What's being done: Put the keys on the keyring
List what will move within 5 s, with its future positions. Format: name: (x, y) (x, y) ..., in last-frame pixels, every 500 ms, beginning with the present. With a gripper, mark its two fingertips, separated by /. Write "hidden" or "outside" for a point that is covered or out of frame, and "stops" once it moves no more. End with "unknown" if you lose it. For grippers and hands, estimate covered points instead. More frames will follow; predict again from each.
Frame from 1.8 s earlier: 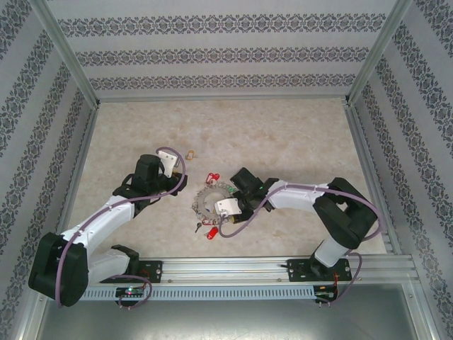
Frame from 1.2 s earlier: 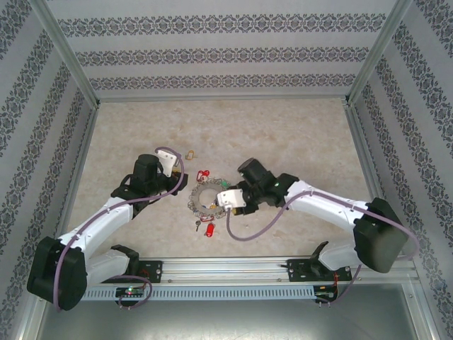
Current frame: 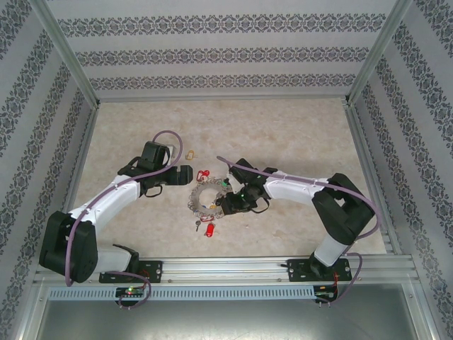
large metal keyring with tagged keys: (208, 198) (208, 198) (207, 197) (206, 196) (211, 198) (213, 198) (216, 196) (217, 197) stops
robot's left gripper: (167, 174)/(189, 174) (168, 174)/(190, 174) (169, 175)/(190, 175) (175, 174)/(195, 175) (197, 172)/(203, 186) (215, 184)/(215, 198) (216, 183)/(217, 193) (216, 187)/(216, 193) (215, 186)/(215, 193) (216, 186)/(216, 192) (204, 174)/(205, 184)
robot's right gripper: (225, 212)/(232, 212) (223, 211)/(229, 210) (224, 211)/(228, 210) (224, 209)/(225, 208) (224, 197)/(225, 196) (222, 188)/(222, 188) stops

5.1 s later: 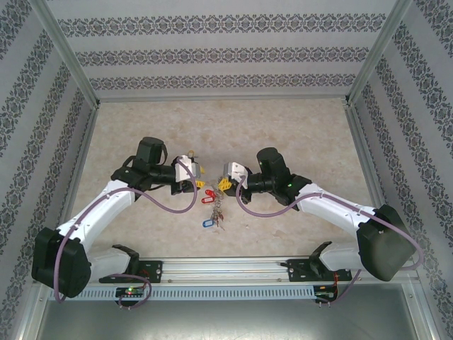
robot's left gripper: (204, 174)/(205, 183) (214, 181)/(213, 189) (218, 184)/(217, 190) (217, 187)/(217, 191) (218, 188)/(218, 188) (217, 186)/(217, 186) stops
robot's right gripper: (219, 188)/(219, 187) (219, 187)/(219, 186) (219, 187)/(219, 186) (218, 187)/(219, 186) (219, 188)/(219, 185) (231, 188)/(234, 177) (224, 189)/(227, 181) (224, 193)/(227, 183) (222, 190)/(226, 182) (216, 186)/(217, 184) (220, 181)/(220, 180)

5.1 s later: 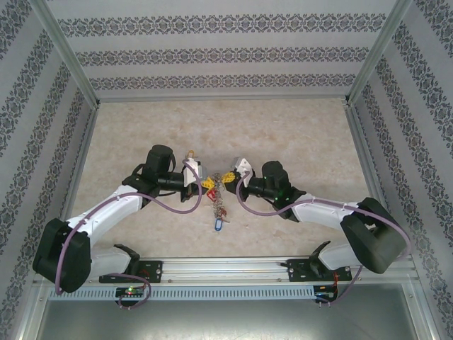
large metal keyring with tagged keys: (218, 195) (214, 199) (208, 203) (197, 208) (196, 208) (198, 208) (200, 208) (204, 207) stops
robot's left gripper: (214, 186)/(214, 186) (213, 187)/(213, 187) (213, 187)/(213, 187) (195, 168)/(198, 172) (145, 183)/(162, 177) (139, 189)/(153, 179) (142, 189)/(154, 179) stops
robot's right gripper: (221, 179)/(222, 178) (222, 184)/(223, 182) (227, 189)/(229, 183) (222, 194)/(225, 187) (193, 201)/(194, 195) (177, 207)/(176, 202) (182, 210)/(181, 206) (186, 209)/(184, 203) (190, 206)/(188, 200) stops

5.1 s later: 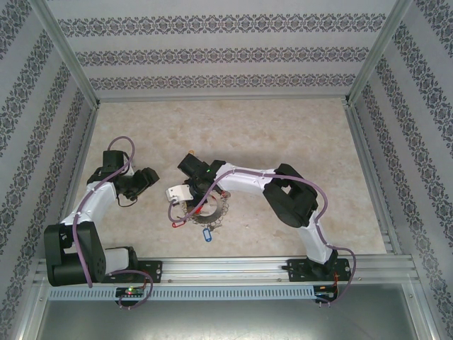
large metal keyring with tagged keys: (206, 206) (206, 206) (206, 206) (206, 206) (206, 207) (205, 206) (203, 189) (208, 184) (215, 184) (215, 185) (211, 179)
robot's left gripper: (144, 189)/(157, 179) (144, 189)/(157, 179) (145, 190)/(157, 180) (145, 191)/(157, 181) (145, 191)/(157, 181) (147, 183)/(159, 174) (171, 155)/(180, 159) (207, 159)/(208, 171) (212, 170)/(212, 180) (215, 171)/(215, 175) (215, 172)/(215, 172)
robot's right gripper: (187, 205)/(186, 199) (188, 206)/(186, 201) (187, 203)/(186, 199) (187, 205)/(186, 201) (187, 205)/(187, 203) (187, 200)/(187, 200) (205, 176)/(205, 176) (216, 174)/(216, 173) (218, 173)/(218, 172) stops

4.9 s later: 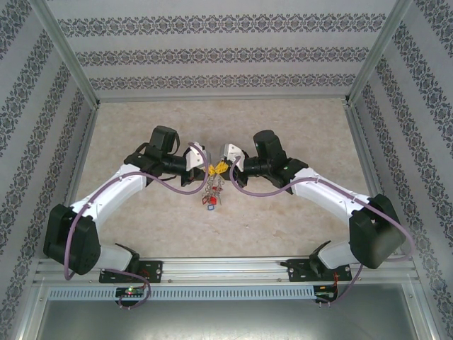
large metal keyring with tagged keys: (214, 181) (199, 172) (184, 162) (154, 156) (146, 153) (148, 155) (150, 158) (149, 160) (154, 161) (163, 164) (178, 174)
key with yellow tag: hidden hidden (191, 155) (191, 155) hidden hidden (209, 164) (209, 164) (223, 172) (248, 186) hidden
robot's left gripper: (215, 173)/(215, 173) (213, 169)/(213, 169) (183, 152)/(183, 152) (141, 141)/(141, 141) (137, 141)/(137, 141) (140, 143)/(140, 143) (144, 146)/(144, 146) (143, 149)/(143, 149) (144, 149)/(144, 149) (156, 153)/(156, 153) (183, 162)/(183, 162)
robot's right gripper: (216, 172)/(216, 171) (228, 173)/(230, 161) (225, 139)/(234, 135) (185, 147)/(195, 144) (192, 158)/(201, 156) (212, 168)/(220, 166) (230, 183)/(239, 181) (206, 156)/(215, 155) (224, 171)/(232, 170) (249, 179)/(259, 179) (259, 177)/(262, 169)

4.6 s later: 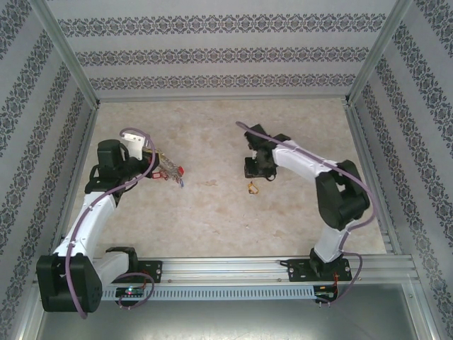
large metal keyring with tagged keys: (164, 164) (182, 177) (195, 186) (196, 187) (196, 187) (195, 186) (203, 189) (212, 190) (218, 190) (223, 190) (224, 191)
key with yellow tag: (253, 188) hidden hidden hidden hidden hidden (251, 178) (244, 179) (234, 181) stops
robot's left gripper: (160, 154)/(160, 154) (187, 165)/(187, 165) (194, 177)/(194, 177) (194, 176)/(194, 176) (193, 176)/(193, 176) (193, 176)/(193, 176) (200, 179)/(200, 179) (217, 178)/(217, 178) (220, 180)/(220, 180) stops
robot's right gripper: (250, 175)/(258, 175) (263, 180)/(264, 172) (258, 197)/(256, 189) (258, 196)/(257, 191) (255, 194)/(254, 188) (256, 192)/(256, 190) (253, 181)/(253, 181) (236, 181)/(236, 181) (228, 182)/(228, 181) (226, 183)/(226, 183) (228, 180)/(229, 180)

